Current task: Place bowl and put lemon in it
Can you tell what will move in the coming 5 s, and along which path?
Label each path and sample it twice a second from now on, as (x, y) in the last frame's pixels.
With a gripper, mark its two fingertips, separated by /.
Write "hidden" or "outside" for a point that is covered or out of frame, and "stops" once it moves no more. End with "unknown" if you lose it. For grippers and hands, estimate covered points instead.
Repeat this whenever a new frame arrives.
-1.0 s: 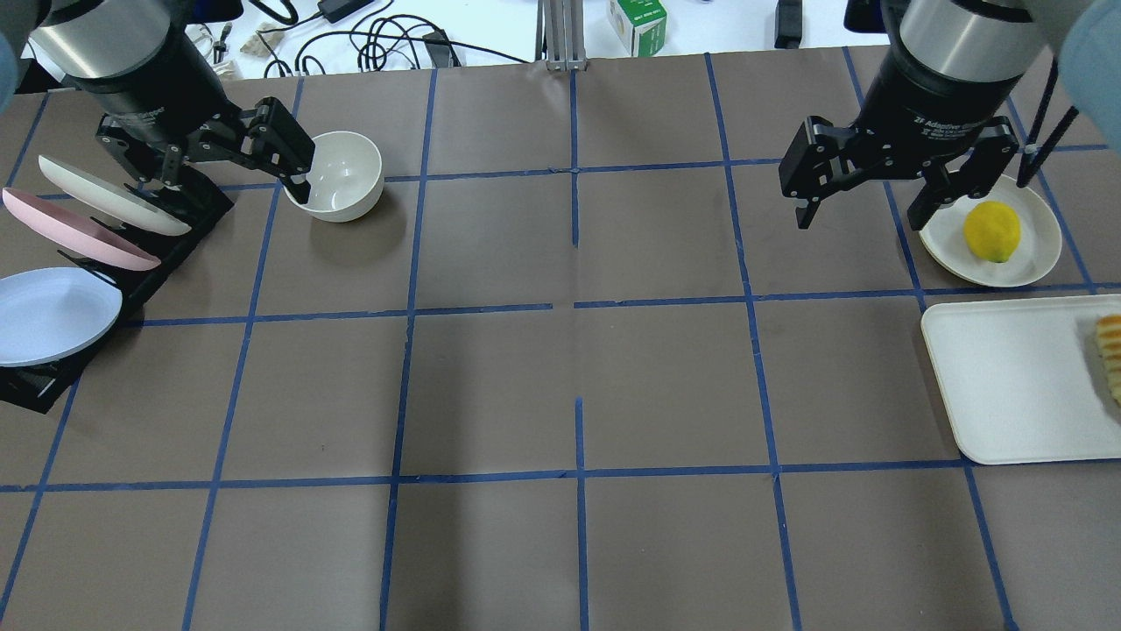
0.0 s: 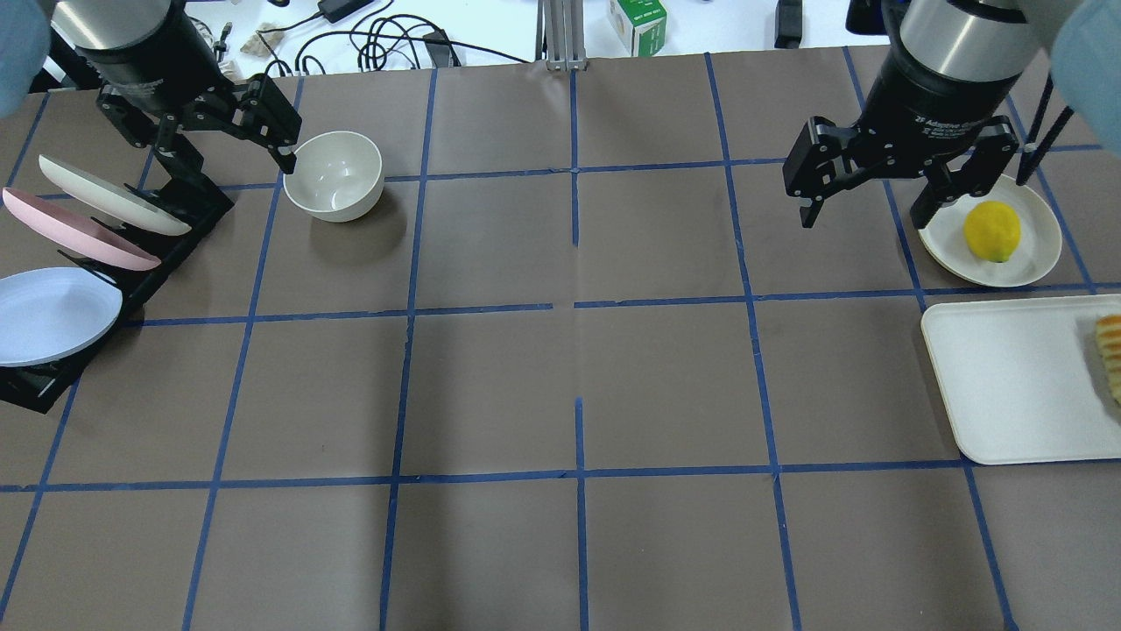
white bowl: (335, 175) (335, 175) (335, 175) (335, 175) (335, 175) (336, 172) (377, 174) (481, 217) (552, 265) (569, 286) (566, 289)
yellow lemon: (991, 230) (991, 230) (991, 230) (991, 230) (991, 230) (991, 230) (991, 230) (1002, 226) (984, 217) (877, 209) (771, 210)
robot's left gripper: (204, 167)/(288, 165) (220, 139)/(285, 132) (255, 152)/(310, 150) (271, 179)/(320, 176) (290, 190)/(313, 188) (299, 185)/(299, 185) (328, 182)/(328, 182) (443, 227)/(443, 227) (509, 290)/(509, 290) (525, 300)/(525, 300) (475, 265)/(520, 255)
robot's right gripper: (809, 220)/(911, 221) (863, 182)/(961, 190) (930, 177)/(1014, 182) (962, 197)/(1034, 194) (966, 213)/(1031, 202) (967, 222)/(1029, 208) (967, 229)/(1027, 215) (981, 226)/(1022, 220) (984, 208)/(1032, 212) (848, 198)/(898, 207) (752, 203)/(801, 211)

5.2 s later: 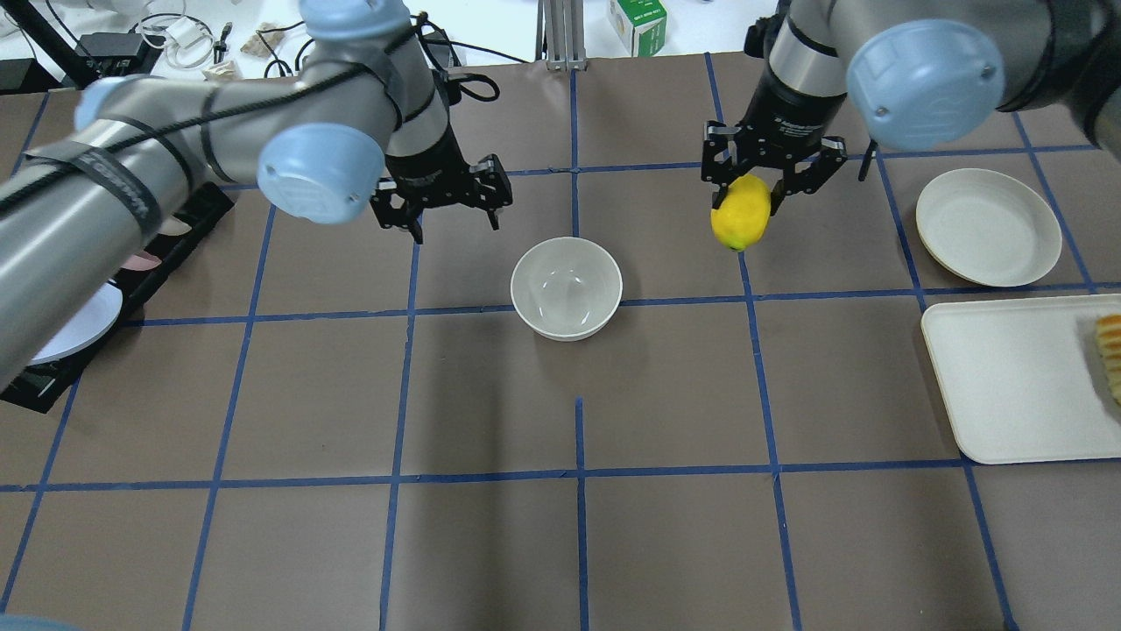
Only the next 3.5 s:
yellow lemon: (741, 212) (646, 241) (579, 269) (568, 289) (563, 296) stops
robot's left gripper: (425, 240)/(492, 227) (315, 194)/(393, 193) (284, 191)/(365, 190) (280, 192)/(362, 190) (284, 190)/(366, 189) (276, 203)/(360, 203) stops
robot's right gripper: (719, 205)/(768, 211) (606, 227)/(650, 230) (559, 263)/(600, 262) (549, 293)/(589, 291) (543, 288)/(590, 286) (568, 250)/(634, 251) (716, 199)/(797, 208) (808, 217)/(906, 223)

